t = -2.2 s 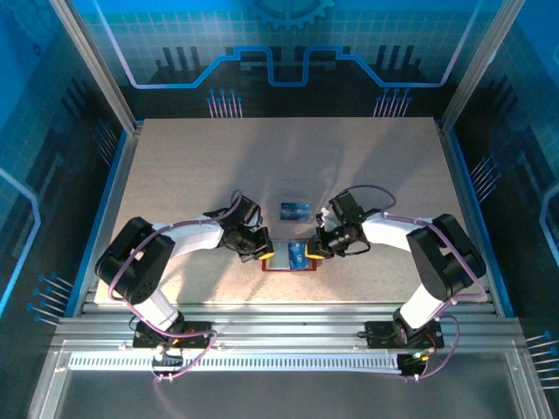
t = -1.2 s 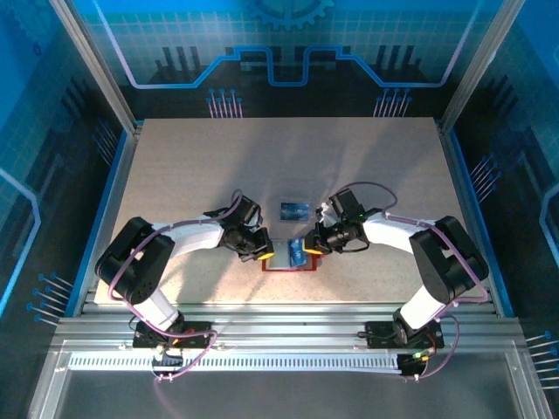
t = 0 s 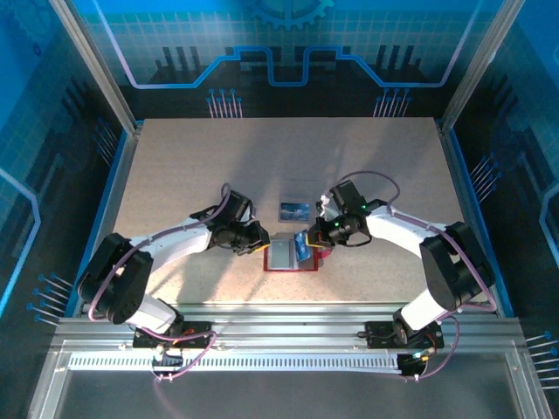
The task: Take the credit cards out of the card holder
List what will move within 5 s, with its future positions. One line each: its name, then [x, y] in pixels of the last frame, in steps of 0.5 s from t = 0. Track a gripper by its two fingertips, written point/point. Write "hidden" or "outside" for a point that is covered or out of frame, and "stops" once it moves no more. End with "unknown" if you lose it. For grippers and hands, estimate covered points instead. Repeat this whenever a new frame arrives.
blue credit card: [302, 246] [304, 225] [302, 211] [303, 203] [299, 203] [297, 207] stops
robot's left gripper: [265, 245]/[268, 244] [258, 245]/[261, 243] [254, 249]/[257, 247] [253, 248]/[257, 246] [252, 247]/[256, 245] [251, 246]/[255, 244] [251, 246]/[254, 244] [254, 246]/[257, 243] [259, 247]/[262, 244] [265, 250]/[266, 249] [265, 252]/[265, 252]
robot's right gripper: [308, 243]/[308, 243] [308, 223]/[309, 223] [307, 208]/[307, 208] [305, 199]/[305, 199] [299, 197]/[299, 197] [296, 205]/[296, 205] [296, 205]/[296, 201] [292, 208]/[294, 202] [288, 217]/[293, 211] [285, 230]/[290, 229] [278, 242]/[283, 243]

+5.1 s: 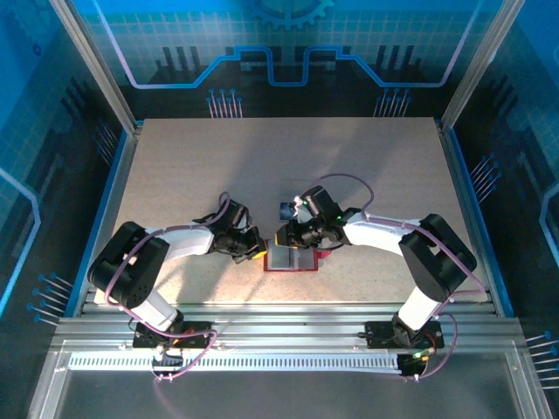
robot's left gripper: [265, 252]/[265, 252] [265, 252]/[266, 251] [265, 252]/[265, 252] [265, 251]/[266, 251] [266, 251]/[266, 251] [270, 244]/[273, 243] [275, 250]/[281, 246] stops
robot's right gripper: [277, 243]/[282, 244] [277, 249]/[285, 251] [279, 252]/[287, 254] [282, 254]/[290, 256] stops

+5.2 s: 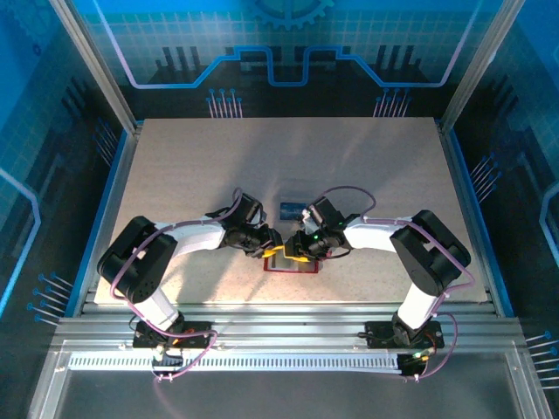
robot's left gripper: [276, 251]/[282, 247] [278, 250]/[283, 247] [281, 245]/[288, 241] [291, 242]/[298, 238] [302, 249]/[311, 244] [304, 254]/[314, 248] [304, 253]/[315, 247] [291, 246]/[301, 240] [275, 248]/[285, 241] [272, 249]/[279, 243] [275, 249]/[279, 246]
robot's right gripper: [286, 255]/[294, 258] [287, 254]/[295, 257] [294, 244]/[302, 247] [312, 235]/[320, 238] [319, 237]/[327, 241] [322, 239]/[330, 243] [321, 240]/[329, 243] [313, 239]/[321, 242] [294, 242]/[302, 245] [285, 242]/[293, 245] [283, 244]/[290, 246]

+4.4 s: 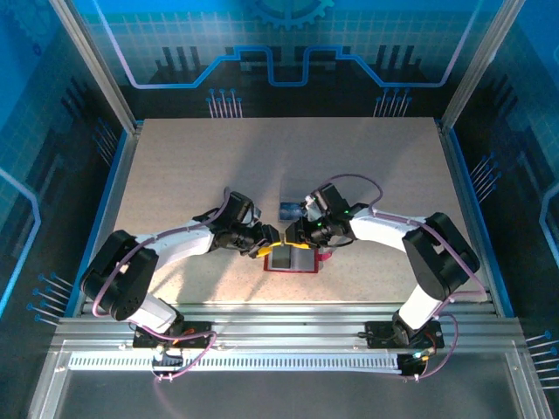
robot's left gripper: [271, 249]/[280, 243] [274, 249]/[279, 245] [276, 250]/[277, 249] [276, 251]/[276, 251] stops
robot's right gripper: [286, 241]/[294, 244] [283, 242]/[290, 245] [285, 249]/[292, 252] [284, 250]/[290, 252] [285, 251]/[292, 253] [288, 252]/[295, 254] [289, 250]/[296, 252] [290, 253]/[298, 255] stops

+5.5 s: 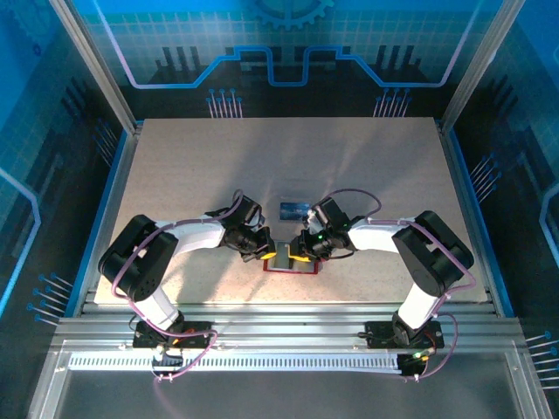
black credit card: [285, 257] [285, 255] [288, 254] [295, 254] [300, 255] [300, 254] [300, 252] [300, 252] [300, 247] [300, 241] [302, 240]
robot's right gripper: [290, 255]/[294, 257] [291, 255]/[294, 256] [295, 255]/[296, 255] [305, 252]/[305, 252] [309, 252]/[309, 252] [306, 249]/[309, 250] [304, 248]/[307, 249] [305, 250]/[305, 250] [306, 248]/[306, 248] [304, 237]/[304, 237] [305, 235]/[306, 235]

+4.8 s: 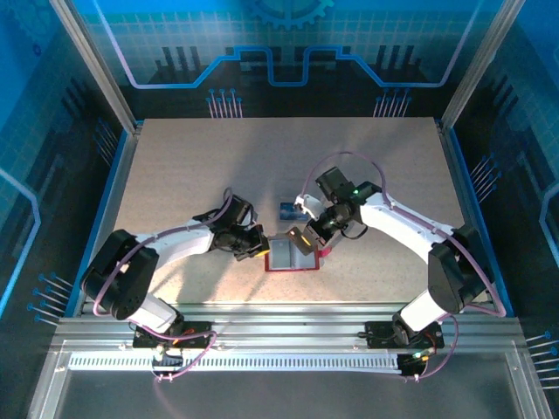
black credit card: [300, 241] [304, 238] [300, 217] [297, 196] stops
robot's right gripper: [306, 239]/[306, 239] [307, 236]/[307, 236] [302, 216]/[302, 216] [299, 191]/[299, 191] [298, 192]/[298, 192] [299, 194]/[299, 194] [298, 191]/[298, 191] [299, 191]/[299, 191] [297, 196]/[297, 196] [296, 192]/[297, 185] [297, 188]/[298, 180]

